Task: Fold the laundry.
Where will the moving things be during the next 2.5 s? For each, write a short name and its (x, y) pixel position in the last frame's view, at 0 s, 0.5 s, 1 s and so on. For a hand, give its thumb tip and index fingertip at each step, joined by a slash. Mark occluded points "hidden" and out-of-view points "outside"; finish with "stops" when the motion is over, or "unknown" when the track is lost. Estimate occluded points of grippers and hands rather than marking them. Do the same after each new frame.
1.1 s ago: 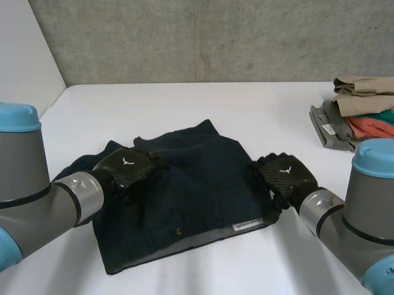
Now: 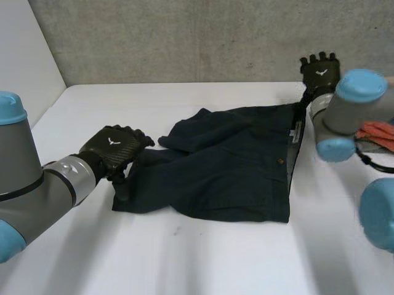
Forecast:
dark navy shorts: (223, 167) (223, 167) (217, 152) (208, 144) (202, 148) (195, 151)
left robot hand: (122, 199)/(153, 144) (124, 209)/(147, 168) (116, 175)/(129, 154) (110, 160)/(119, 146) (112, 180)/(122, 166) (115, 200)/(126, 186)
right robot hand: (299, 111)/(303, 60) (290, 186)/(284, 145) (287, 184)/(276, 155) (292, 159)/(280, 135) (285, 167)/(272, 144) (278, 175)/(264, 153)

